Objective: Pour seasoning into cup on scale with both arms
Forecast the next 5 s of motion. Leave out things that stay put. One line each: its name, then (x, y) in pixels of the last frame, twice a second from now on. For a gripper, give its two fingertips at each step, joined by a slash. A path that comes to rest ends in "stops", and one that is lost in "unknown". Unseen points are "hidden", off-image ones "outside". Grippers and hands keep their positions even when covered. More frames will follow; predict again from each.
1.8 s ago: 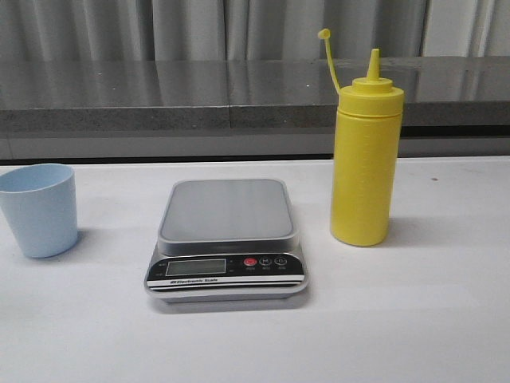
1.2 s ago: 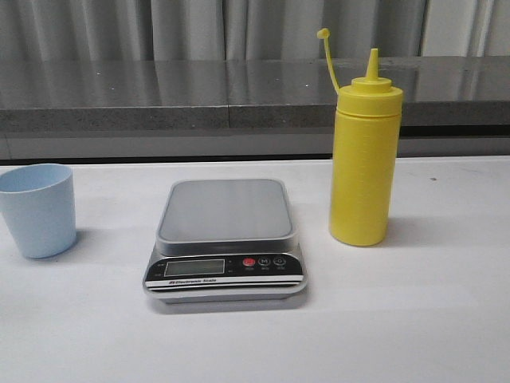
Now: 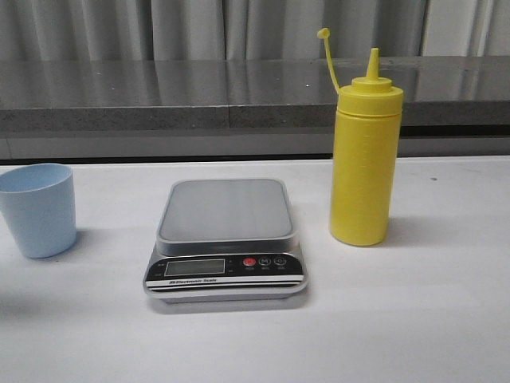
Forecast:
light blue plastic cup: (39, 210) (39, 210) (39, 210) (39, 210) (55, 188) (125, 121) (195, 146) (216, 166) (223, 170) stops
robot's left gripper: outside outside outside outside/(23, 196) (6, 196)/(9, 196) (63, 102)/(65, 101) (166, 122)/(168, 121) (191, 152)/(193, 151) (171, 154)/(213, 148) (139, 75)/(194, 61) outside

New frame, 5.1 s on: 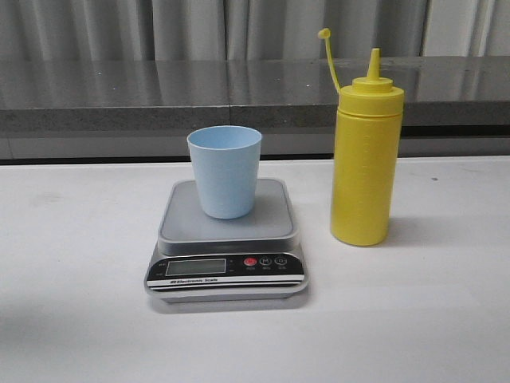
robot's right gripper: outside outside outside outside outside outside outside outside (495, 62)/outside (429, 118)/(486, 108) (394, 157)/(446, 144)

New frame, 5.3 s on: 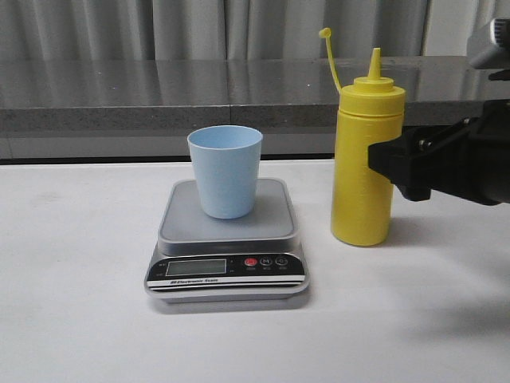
yellow squeeze bottle: (365, 158) (365, 158) (364, 156) (364, 155) (367, 130) (363, 104) (353, 94) (339, 107) (331, 94) (329, 84) (329, 70)
robot's right gripper: (391, 153)/(442, 143) (371, 158)/(420, 149) (349, 162)/(395, 152) (348, 167)/(388, 158) (345, 144)/(384, 128) (366, 122)/(398, 92) (353, 112)/(367, 69) (350, 122)/(345, 77) (336, 109)/(320, 66) (342, 93)/(320, 51) (342, 92)/(320, 50)

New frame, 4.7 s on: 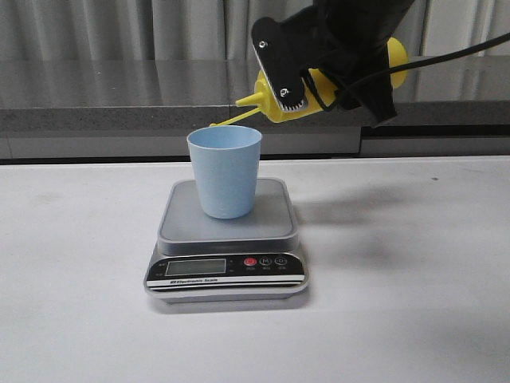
yellow squeeze bottle: (328, 81) (329, 62) (329, 44) (362, 51) (398, 76) (395, 104) (376, 133) (364, 152) (363, 155) stops
robot's right gripper: (342, 92)/(320, 50) (341, 92)/(321, 49) (318, 72)/(321, 26) (354, 42)/(388, 14) (390, 102)/(432, 82) (377, 133)/(417, 118) (353, 151)/(390, 133) (349, 171)/(385, 154) (347, 177)/(382, 161) (346, 181)/(384, 163) (347, 189)/(387, 170)

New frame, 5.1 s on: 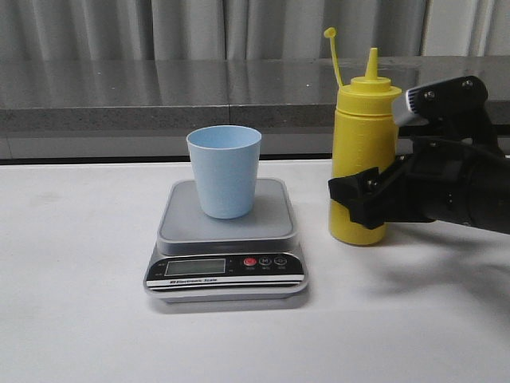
robot's right gripper: (347, 189)/(388, 170) (356, 167)/(399, 149) (416, 171)/(468, 153) outside outside outside outside outside outside stops

